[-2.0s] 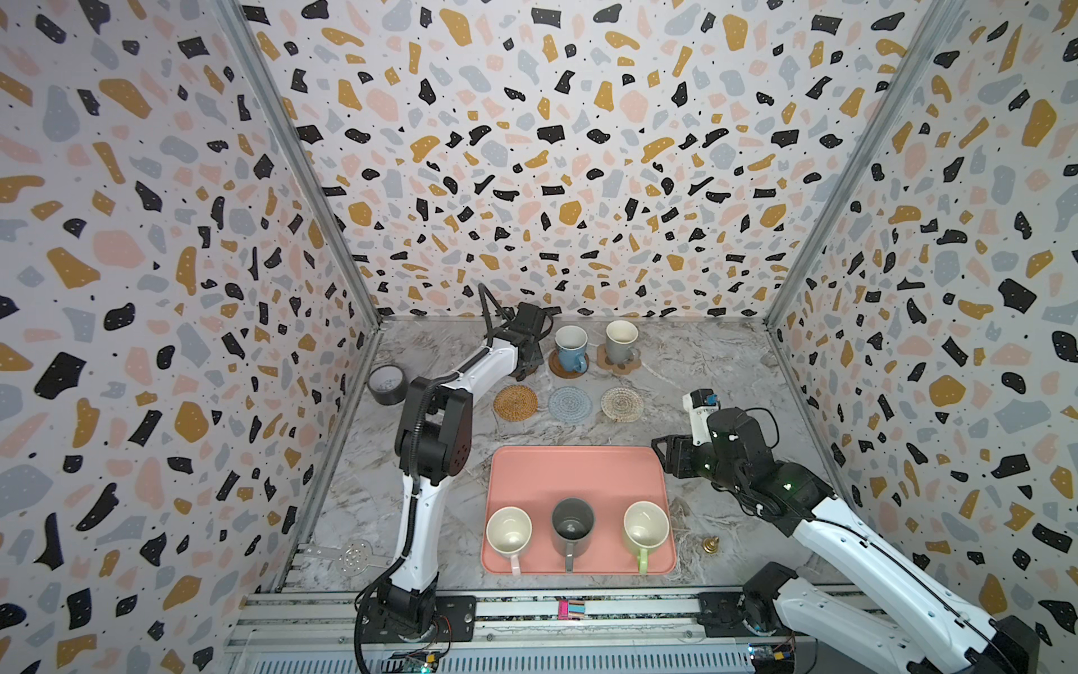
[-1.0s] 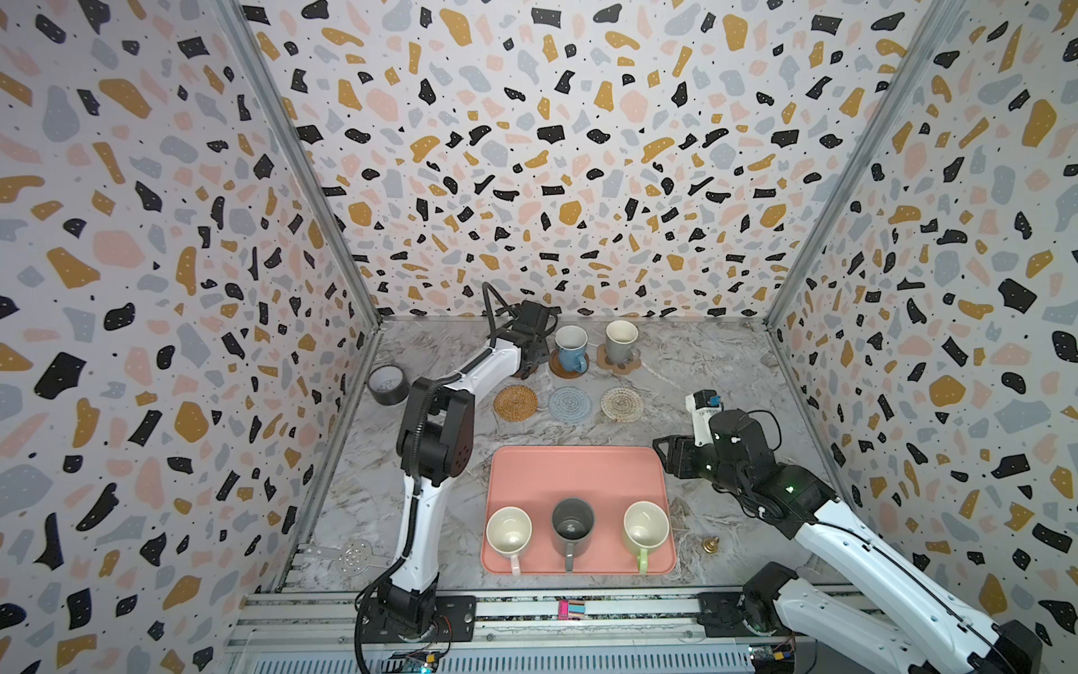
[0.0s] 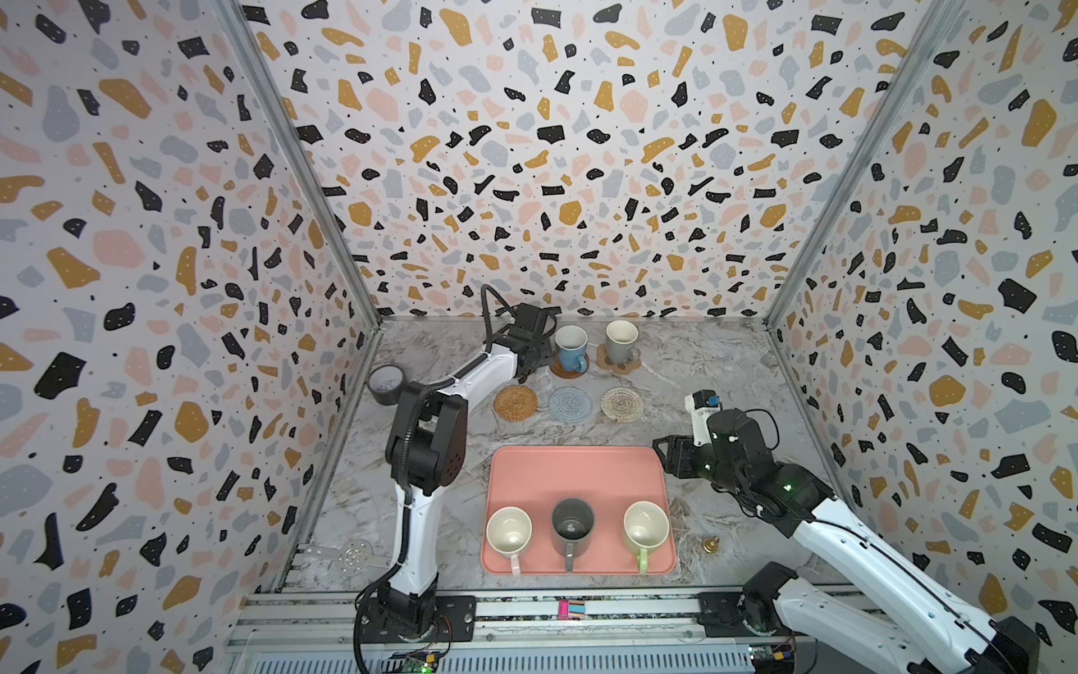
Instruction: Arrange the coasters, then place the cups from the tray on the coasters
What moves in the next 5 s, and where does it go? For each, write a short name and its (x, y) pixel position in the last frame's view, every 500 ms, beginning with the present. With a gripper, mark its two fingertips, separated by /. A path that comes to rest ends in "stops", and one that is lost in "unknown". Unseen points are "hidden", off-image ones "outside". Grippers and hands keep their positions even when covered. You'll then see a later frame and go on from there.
left gripper: (527, 366)/(546, 361) (531, 371)/(549, 362) (532, 376)/(547, 364) (528, 384)/(543, 371) (522, 393)/(537, 379) (514, 398)/(528, 386) stops
right gripper: (653, 443)/(665, 470) (653, 443)/(665, 470) (650, 441)/(662, 468) (646, 441)/(658, 467) (640, 451)/(650, 475) (641, 473)/(652, 496) (639, 499)/(652, 521) (636, 525)/(651, 546) (634, 546)/(652, 559) stops

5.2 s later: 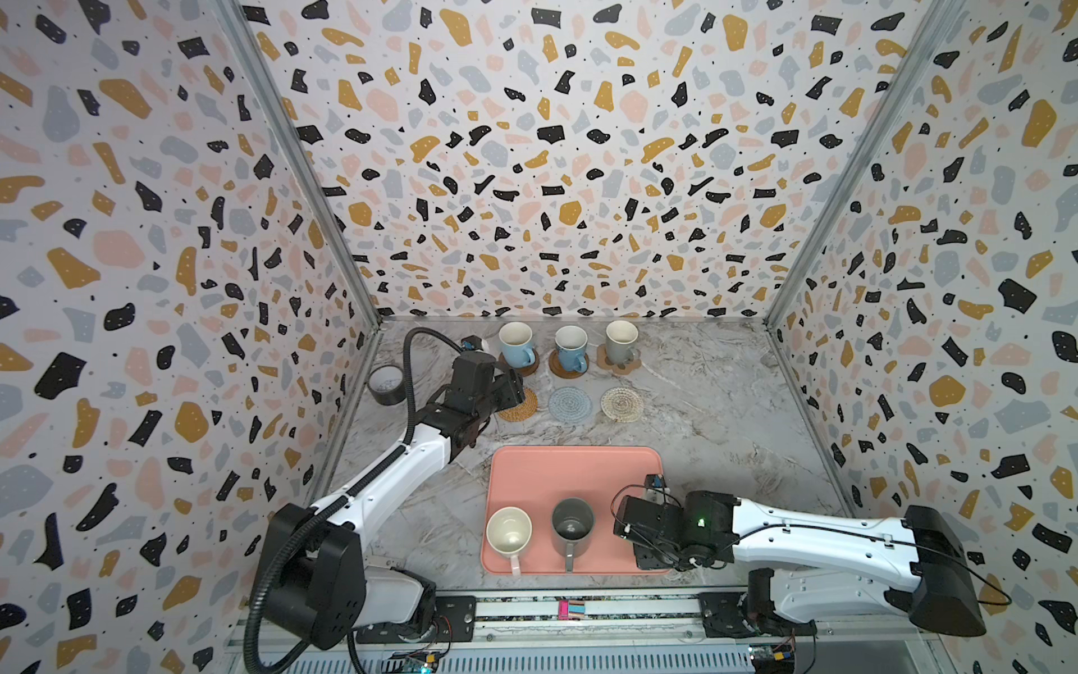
light green mug: hidden hidden hidden hidden hidden (635, 428) (630, 401) (627, 393) stops
right gripper: (637, 554)/(649, 556) (638, 553)/(647, 554) (638, 549)/(647, 551) (639, 534)/(648, 534) (641, 502)/(649, 500) (642, 452)/(650, 447) (640, 418)/(649, 413) (637, 408)/(645, 403) stops

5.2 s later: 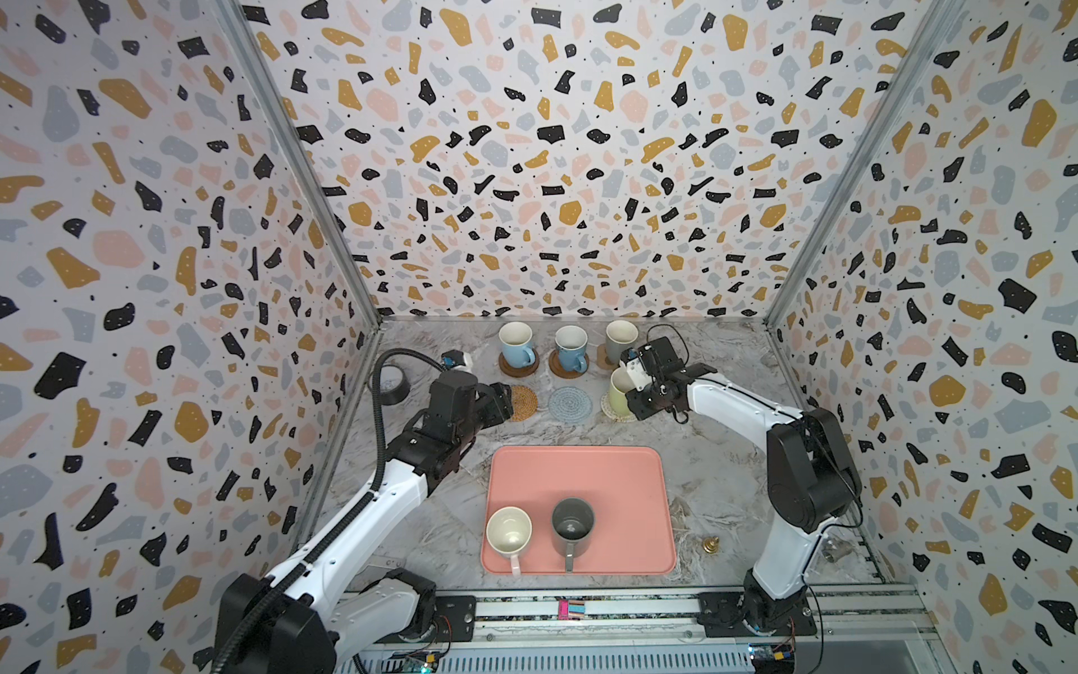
right gripper: (637, 406)/(645, 401) (641, 402)/(638, 385) (633, 424)/(622, 402) (617, 462)/(605, 438) (602, 496)/(591, 471) (595, 515)/(587, 491) (590, 527)/(583, 503) (582, 542)/(575, 518) (568, 559)/(565, 537) (562, 558)/(573, 547) (561, 557)/(576, 553)

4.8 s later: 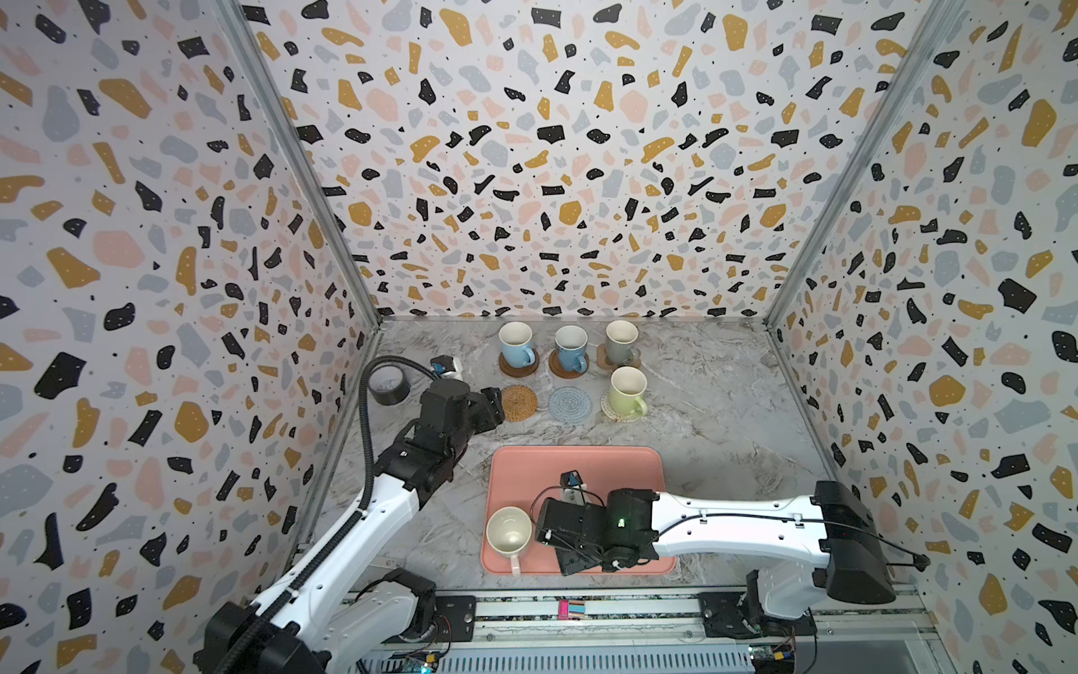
dark gray mug: hidden hidden hidden hidden hidden hidden hidden hidden (575, 420) (572, 405) (571, 395)
right gripper: (559, 558)/(578, 553) (563, 556)/(574, 553) (564, 554)/(573, 553) (564, 548)/(573, 546) (565, 539)/(573, 537) (567, 528)/(576, 526) (570, 514)/(579, 510) (577, 474)/(585, 471) (579, 445)/(588, 441) (579, 425)/(588, 420) (579, 410)/(588, 405)

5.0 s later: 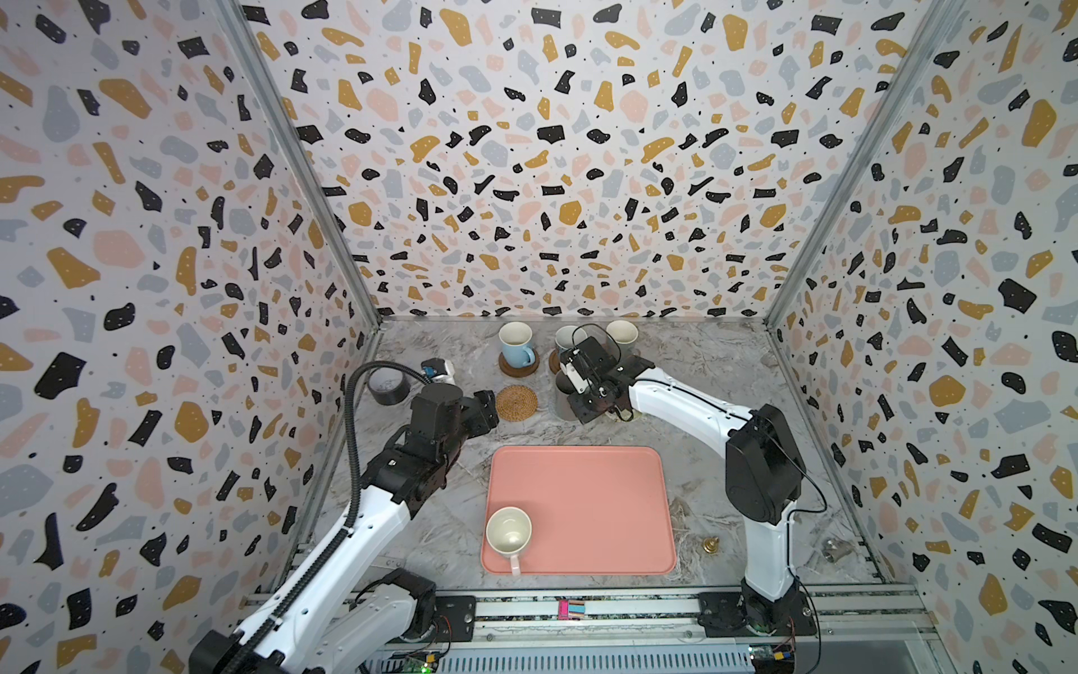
left gripper: (485, 425)/(499, 413) (483, 426)/(497, 415) (483, 426)/(497, 415) (483, 427)/(497, 415) (483, 428)/(497, 417) (485, 434)/(498, 422) (500, 454)/(514, 442) (515, 474)/(529, 462) (521, 507)/(538, 496) (522, 548)/(542, 540) (514, 568)/(539, 564)
right gripper: (579, 409)/(588, 404) (579, 404)/(588, 399) (579, 404)/(588, 399) (579, 404)/(588, 399) (579, 405)/(589, 399) (582, 406)/(594, 395) (604, 407)/(606, 391) (626, 408)/(618, 386) (641, 408)/(629, 385) (650, 409)/(638, 386) (653, 409)/(642, 386)

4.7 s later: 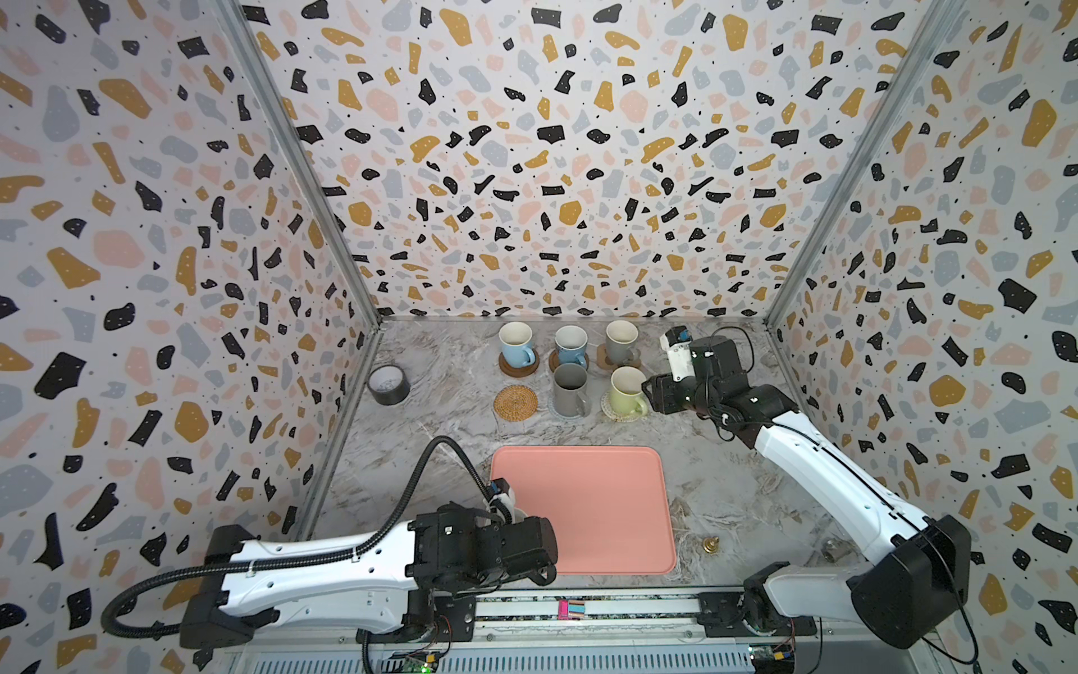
cream white mug: (509, 532) (509, 532) (509, 532) (509, 532) (510, 531) (512, 527) (513, 515) (516, 476) hidden hidden hidden
left gripper: (522, 564)/(544, 558) (512, 568)/(537, 565) (509, 568)/(533, 566) (510, 565)/(529, 564) (513, 561)/(524, 559) (515, 558)/(524, 556) (519, 546)/(528, 543) (527, 499)/(536, 495) (532, 450)/(540, 445) (530, 421)/(539, 416) (528, 404)/(537, 399)

